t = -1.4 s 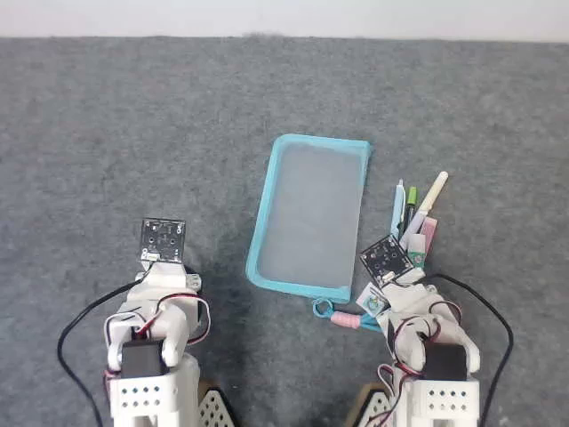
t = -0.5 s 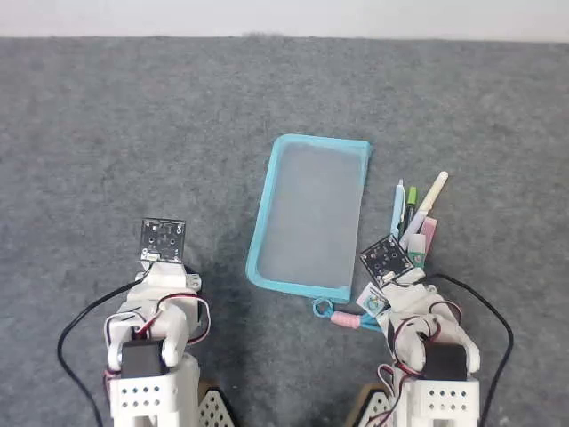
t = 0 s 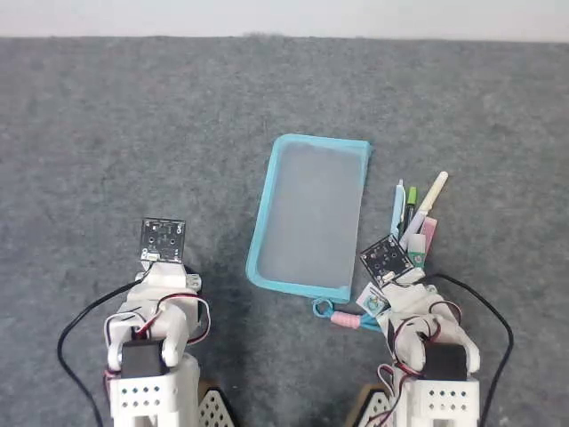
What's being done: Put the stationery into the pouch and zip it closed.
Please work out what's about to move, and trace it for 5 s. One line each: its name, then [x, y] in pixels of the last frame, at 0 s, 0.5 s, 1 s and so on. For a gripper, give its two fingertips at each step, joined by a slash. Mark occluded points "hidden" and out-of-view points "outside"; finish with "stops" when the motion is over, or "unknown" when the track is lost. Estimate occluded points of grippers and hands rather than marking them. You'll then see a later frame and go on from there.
right gripper: [394, 272]/[403, 267] [394, 272]/[403, 267] [394, 272]/[403, 267] [394, 272]/[403, 267] [394, 272]/[403, 267] [394, 272]/[403, 267] [394, 272]/[403, 267] [394, 272]/[403, 267] [394, 272]/[403, 266] [398, 266]/[408, 261] [423, 244]/[434, 240]

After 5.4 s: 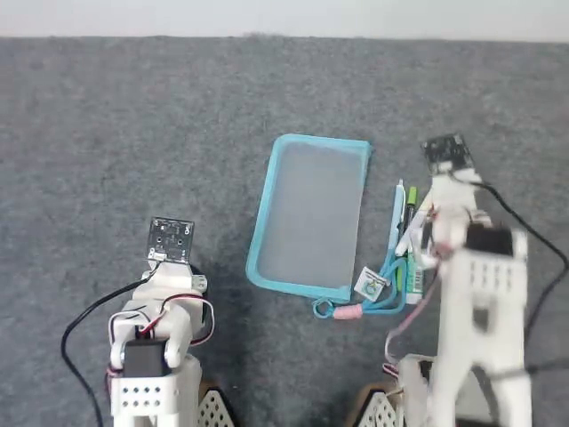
cream and lavender pen: [421, 213] [421, 213] [421, 213] [421, 213] [442, 217] [477, 222] [512, 227] [526, 232] [526, 239] [526, 245] [526, 246]
green and white glue stick: [415, 270] [415, 270] [415, 270] [415, 270] [420, 271] [427, 275] [434, 278] [437, 279] [437, 279] [437, 279] hidden
right gripper: [437, 194]/[451, 191] [411, 194]/[433, 191] [414, 195]/[435, 195] [418, 197]/[437, 199] [439, 201]/[456, 204] [472, 207]/[486, 208] [504, 214]/[516, 212] [496, 209]/[510, 208] [461, 198]/[479, 198] [425, 187]/[449, 189] [412, 195]/[436, 197]

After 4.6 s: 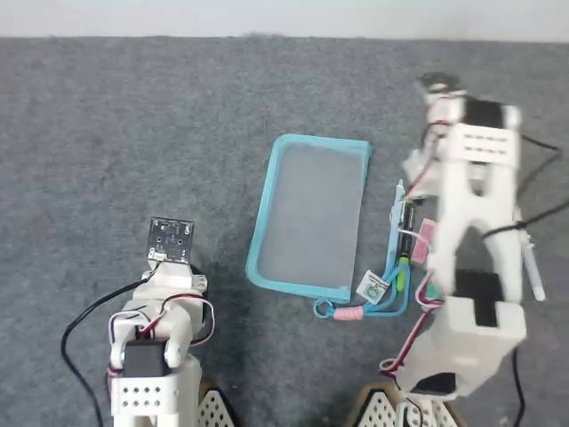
green and black highlighter: [406, 238] [406, 238] [406, 238] [407, 240] [422, 212] [471, 220] [501, 240] [509, 243] [517, 246] stops
right gripper: [418, 185]/[443, 187] [411, 198]/[435, 199] [404, 210]/[426, 211] [402, 221]/[418, 222] [416, 195]/[427, 195] [461, 207]/[472, 204] [483, 220]/[497, 218] [479, 209]/[496, 209] [474, 197]/[495, 199] [389, 197]/[412, 198] [387, 213]/[403, 214]

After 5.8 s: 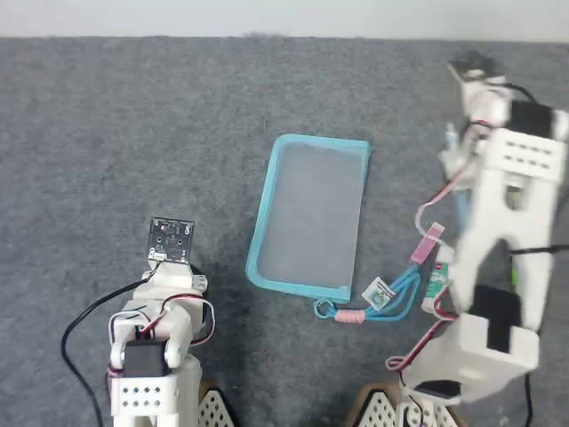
blue-edged mesh zipper pouch: [309, 216] [309, 216] [309, 216] [309, 216] [309, 216] [309, 216] [309, 216] [309, 216] [309, 216] [309, 216] [305, 205]
light blue pen: [460, 185] [489, 208] [519, 231] hidden hidden hidden hidden hidden [503, 247] stops
pink eraser: [428, 244] [428, 244] [428, 244] [428, 244] [428, 244] [456, 239] [485, 235] hidden [484, 237] stops
green and white glue stick: [437, 279] [437, 279] [437, 279] [437, 279] [437, 279] [444, 282] [450, 285] [448, 283] [448, 283] hidden hidden
right gripper: [453, 174]/[463, 173] [479, 198]/[493, 196] [505, 222]/[523, 219] [482, 221]/[506, 222] [416, 231]/[441, 235] [446, 231]/[467, 232] [476, 231]/[494, 229] [475, 239]/[496, 231] [472, 213]/[496, 213] [365, 222]/[385, 213] [357, 225]/[373, 217]

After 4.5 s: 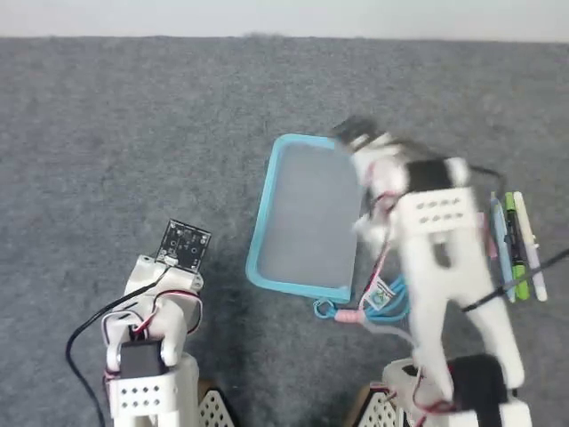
blue-edged mesh zipper pouch: [309, 216] [305, 205] [300, 194] [300, 195] [300, 196] [295, 189] [289, 180] [287, 174] [279, 163] [244, 163] [219, 192]
left gripper: [170, 249]/[180, 254] [166, 249]/[176, 253] [163, 249]/[173, 253] [163, 249]/[173, 253] [163, 249]/[173, 253] [158, 247]/[169, 250] [153, 244]/[163, 247] [165, 230]/[183, 233] [215, 207]/[244, 213] [218, 197]/[249, 203] [166, 196]/[210, 200]
right gripper: [365, 222]/[385, 213] [357, 225]/[373, 217] [349, 227]/[362, 221] [326, 245]/[343, 234] [320, 280]/[336, 269] [320, 268]/[334, 258] [320, 242]/[331, 235] [321, 223]/[330, 217] [305, 215]/[314, 208] [286, 228]/[295, 221] [298, 246]/[306, 239]

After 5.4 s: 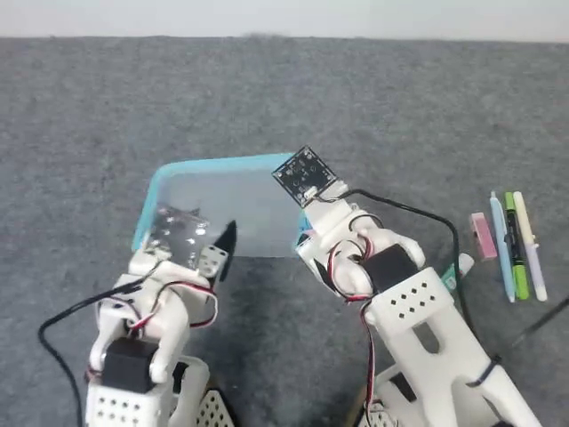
blue-edged mesh zipper pouch: [227, 207] [219, 202] [212, 197] [220, 189] [289, 171] [290, 169] [278, 171] stops
left gripper: [178, 211]/[234, 221] [191, 207]/[250, 222] [203, 203]/[267, 223] [209, 200]/[276, 222] [188, 201]/[256, 215] [194, 206]/[255, 221] [202, 212]/[258, 228] [194, 212]/[252, 227] [194, 212]/[252, 228] [211, 214]/[270, 236] [211, 212]/[269, 233]
right gripper: [304, 230]/[313, 223] [300, 228]/[309, 221] [295, 225]/[304, 218] [299, 222]/[307, 215] [334, 216]/[342, 209] [308, 223]/[317, 215] [278, 226]/[287, 218] [285, 206]/[298, 197] [286, 214]/[297, 206] [278, 223]/[288, 214] [291, 233]/[300, 224]

